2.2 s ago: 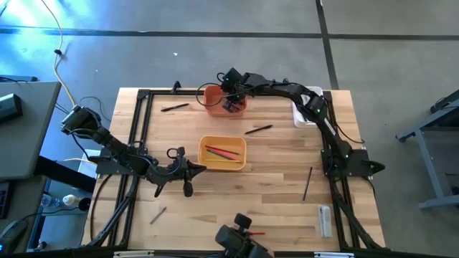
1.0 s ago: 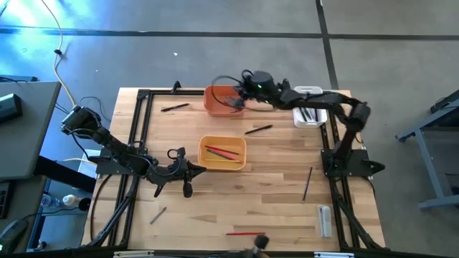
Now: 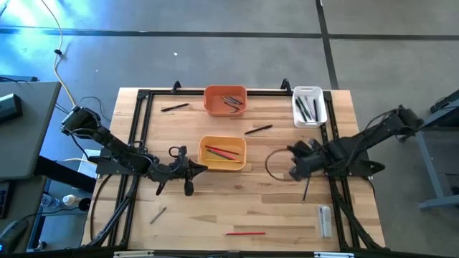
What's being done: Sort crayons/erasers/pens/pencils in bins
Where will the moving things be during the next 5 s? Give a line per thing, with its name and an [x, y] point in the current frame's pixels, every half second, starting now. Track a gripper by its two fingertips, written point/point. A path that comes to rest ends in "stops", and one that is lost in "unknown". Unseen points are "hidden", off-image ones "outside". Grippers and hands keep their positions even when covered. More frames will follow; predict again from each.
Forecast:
dark colored pencil: [308, 183] [306, 184] [304, 185] [302, 186] [290, 186] [279, 186] [258, 172] [237, 158] [223, 150] stops
robot's right gripper: [292, 159]/[292, 159] [307, 181]/[308, 180] [307, 186]/[312, 184] [302, 188]/[304, 186] [294, 185]/[294, 184] [281, 187]/[281, 187] [272, 191]/[272, 190] [240, 163]/[240, 162] [225, 148]/[225, 148] [224, 151]/[224, 150] [224, 153]/[224, 149]

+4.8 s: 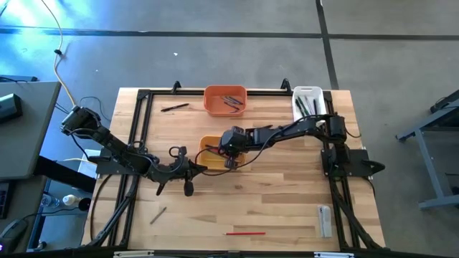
black pen: [259, 130] [259, 130] [259, 130] [259, 130] [259, 130] [258, 129] [260, 130] [273, 121] [293, 105] [302, 103] [302, 107]
robot's right gripper: [224, 151]/[225, 150] [225, 153]/[226, 148] [236, 150]/[236, 149] [254, 151]/[254, 150] [264, 135]/[264, 134] [264, 130]/[264, 125] [264, 130]/[265, 127] [271, 128]/[272, 128] [301, 103]/[301, 103] [306, 102]/[306, 102] [304, 107]/[305, 107]

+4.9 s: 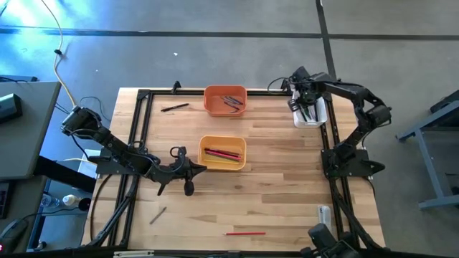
robot's left gripper: [207, 169]/[207, 169] [207, 169]/[207, 169] [207, 169]/[207, 169] [207, 175]/[207, 175] [199, 191]/[199, 191] [177, 201]/[177, 201] [167, 204]/[169, 209] [163, 207]/[166, 212] [163, 208]/[164, 210] [166, 208]/[166, 209] [175, 206]/[175, 206]
robot's right gripper: [305, 106]/[305, 106] [304, 110]/[305, 109] [305, 109]/[308, 107] [287, 105]/[287, 104] [284, 117]/[284, 117] [282, 122]/[282, 122] stops

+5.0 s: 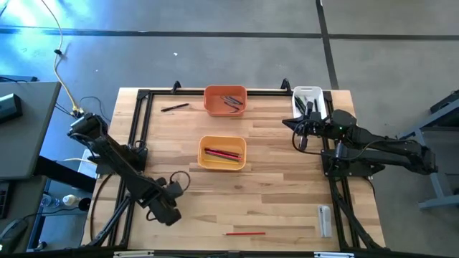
gray crayon: hidden hidden [200, 199] [217, 197] [217, 196] [217, 197] [218, 198] [219, 197] [223, 195] [227, 196] [229, 196]
robot's left gripper: [175, 206]/[175, 206] [187, 192]/[187, 192] [199, 196]/[199, 196] [209, 202]/[209, 202] [211, 199]/[212, 204] [209, 199]/[210, 204] [209, 200]/[209, 200] [212, 199]/[212, 199] [216, 197]/[216, 197] [220, 198]/[220, 198] [222, 198]/[222, 198]
robot's right gripper: [282, 121]/[282, 121] [282, 121]/[282, 121] [282, 122]/[282, 122] [282, 122]/[282, 122] [282, 122]/[282, 122] [281, 122]/[281, 122] [271, 147]/[271, 147] [261, 181]/[259, 173] [253, 191]/[251, 182] [245, 198]/[242, 189] [237, 201]/[234, 191]

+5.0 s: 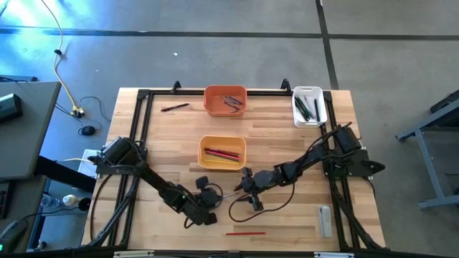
gray crayon: [229, 196] [230, 196] [231, 196] [238, 183] [247, 162] [245, 129] [231, 98] [228, 97] hidden hidden [227, 100]
robot's left gripper: [222, 198]/[222, 198] [223, 199]/[223, 199] [223, 199]/[223, 199] [222, 200]/[222, 203] [216, 189]/[217, 192] [215, 178]/[215, 178] [217, 171]/[217, 171] stops
robot's right gripper: [237, 201]/[234, 191] [236, 198]/[235, 193] [236, 197]/[236, 194] [236, 196]/[236, 195] [243, 186]/[243, 185] [250, 125]/[250, 124] [234, 94]/[234, 94] [226, 98]/[227, 98] [228, 100]/[230, 98] [230, 92]/[230, 92] [252, 130]/[252, 130]

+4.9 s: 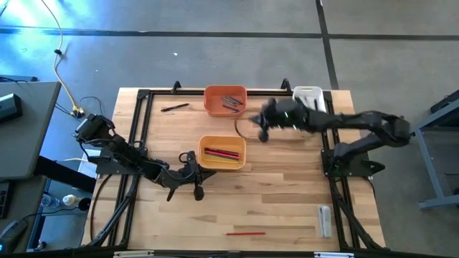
red pencil: [245, 234] [245, 234] [245, 234] [245, 234] [245, 231] [244, 218] [243, 205] [237, 190] [232, 176] [226, 161] [223, 152]
robot's left gripper: [217, 172]/[217, 172] [217, 172]/[217, 172] [216, 173]/[216, 173] [216, 174]/[216, 174] [215, 177]/[215, 177] [215, 188]/[215, 188] [215, 197]/[215, 200] [211, 197]/[211, 203] [213, 194]/[213, 195] [210, 178]/[210, 178] [213, 163]/[213, 163]
robot's right gripper: [248, 118]/[248, 118] [259, 175]/[259, 175] [262, 221]/[262, 220] [262, 236]/[261, 229] [262, 232]/[262, 227] [262, 223]/[262, 222] [260, 208]/[260, 208] [253, 189]/[253, 189] [241, 159]/[241, 159] [239, 152]/[239, 152] [237, 152]/[237, 152]

